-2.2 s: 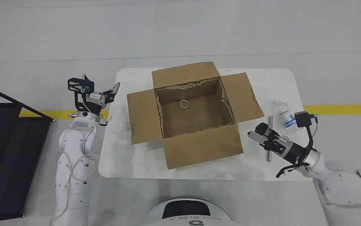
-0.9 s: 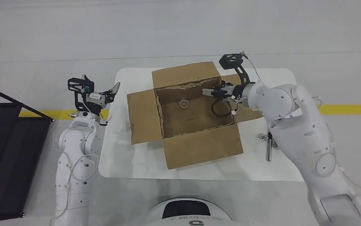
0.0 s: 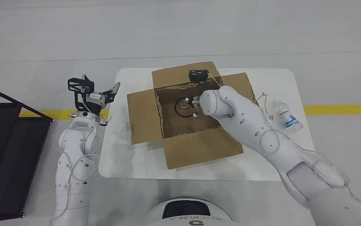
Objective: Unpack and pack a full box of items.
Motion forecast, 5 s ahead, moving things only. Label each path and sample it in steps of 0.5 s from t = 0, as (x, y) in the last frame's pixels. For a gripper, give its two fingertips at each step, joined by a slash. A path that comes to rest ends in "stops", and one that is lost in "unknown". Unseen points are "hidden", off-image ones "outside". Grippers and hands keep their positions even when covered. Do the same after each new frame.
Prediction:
open cardboard box: (193, 112) (193, 112) (193, 112) (190, 110) (186, 108) stops
robot's right gripper: (185, 100)/(202, 100) (182, 100)/(195, 100) (180, 102)/(193, 100) (173, 97)/(186, 95) (164, 103)/(182, 96) (166, 106)/(192, 95) (170, 104)/(193, 93) (176, 105)/(198, 95) (179, 99)/(193, 94) (179, 103)/(193, 97) (184, 102)/(188, 101)

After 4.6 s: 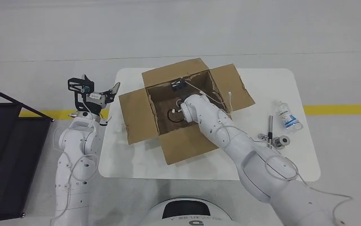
small white ring: (180, 103) (185, 102) (190, 101) (195, 101) (233, 94) (261, 107) (286, 125) (305, 139) (301, 142) (298, 145) (297, 146)
robot's right gripper: (180, 103)/(193, 98) (185, 100)/(185, 100) (182, 90)/(182, 89) (197, 97)/(198, 97) (222, 90)/(223, 90) (277, 101)/(277, 101) (284, 115)/(284, 115) (308, 139)/(308, 140) (305, 143)/(305, 143) (298, 143)/(306, 148) (306, 129)/(321, 138)

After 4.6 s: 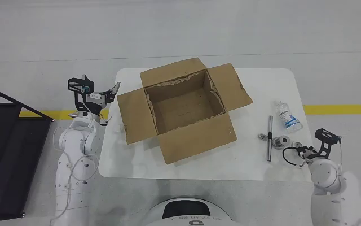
small white ring: (297, 146) (297, 146) (298, 147) (298, 147) (298, 147) (298, 147) (299, 147) (303, 144) (303, 134) (296, 123) (270, 112)
robot's right gripper: (296, 143)/(308, 149) (303, 127)/(320, 137) (301, 127)/(325, 141) (300, 136)/(325, 151) (302, 140)/(315, 148) (300, 145)/(310, 152) (301, 148)/(304, 149) (307, 144)/(307, 144) (309, 140)/(309, 140) (297, 121)/(297, 121) (284, 113)/(284, 113)

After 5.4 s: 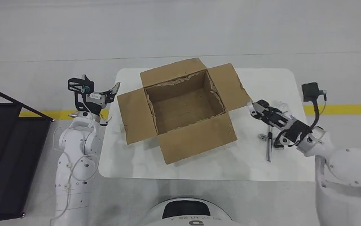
small white ring: (251, 107) (192, 90) (185, 96) (187, 97) hidden hidden hidden (194, 106) stops
flanged metal cylinder: (281, 142) hidden (281, 142) (281, 142) (281, 142) (281, 142) (281, 142) (281, 142) (281, 142) (281, 142) (275, 132)
robot's right gripper: (251, 104)/(252, 104) (196, 89)/(197, 89) (189, 94)/(189, 94) (191, 93)/(191, 93) (196, 97)/(196, 97) (191, 97)/(196, 97) (202, 88)/(210, 89) (269, 108)/(276, 113) (281, 122)/(302, 144) (275, 125)/(297, 148) (277, 134)/(285, 142)

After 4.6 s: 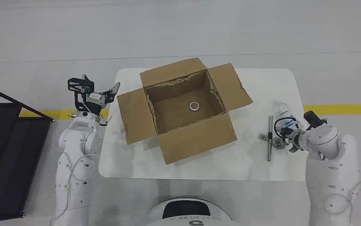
flanged metal cylinder: (281, 142) (274, 130) (267, 118) (260, 106) (227, 104) (194, 101) (181, 103) (181, 108) (181, 112) stops
robot's right gripper: (275, 126)/(295, 148) (278, 136)/(285, 144) (294, 129)/(299, 139) (265, 99)/(267, 105) (193, 95)/(202, 97) (176, 95)/(186, 95) (179, 101)/(188, 102) (179, 107)/(189, 107) (169, 92)/(196, 97) (244, 103)/(259, 109) (258, 110)/(271, 120)

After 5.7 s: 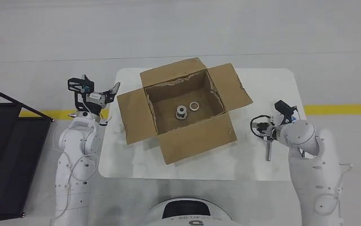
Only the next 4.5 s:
small metal fitting: (263, 137) (263, 137) (260, 135) (257, 132) (249, 122) (222, 119) (201, 116) hidden hidden hidden
robot's right gripper: (250, 122)/(270, 136) (254, 130)/(264, 137) (256, 135)/(258, 136) (256, 134)/(256, 134) (248, 130)/(248, 130) (239, 132)/(240, 132) (191, 122)/(191, 122) (175, 122)/(176, 122) (176, 114)/(177, 114) (169, 100)/(169, 100)

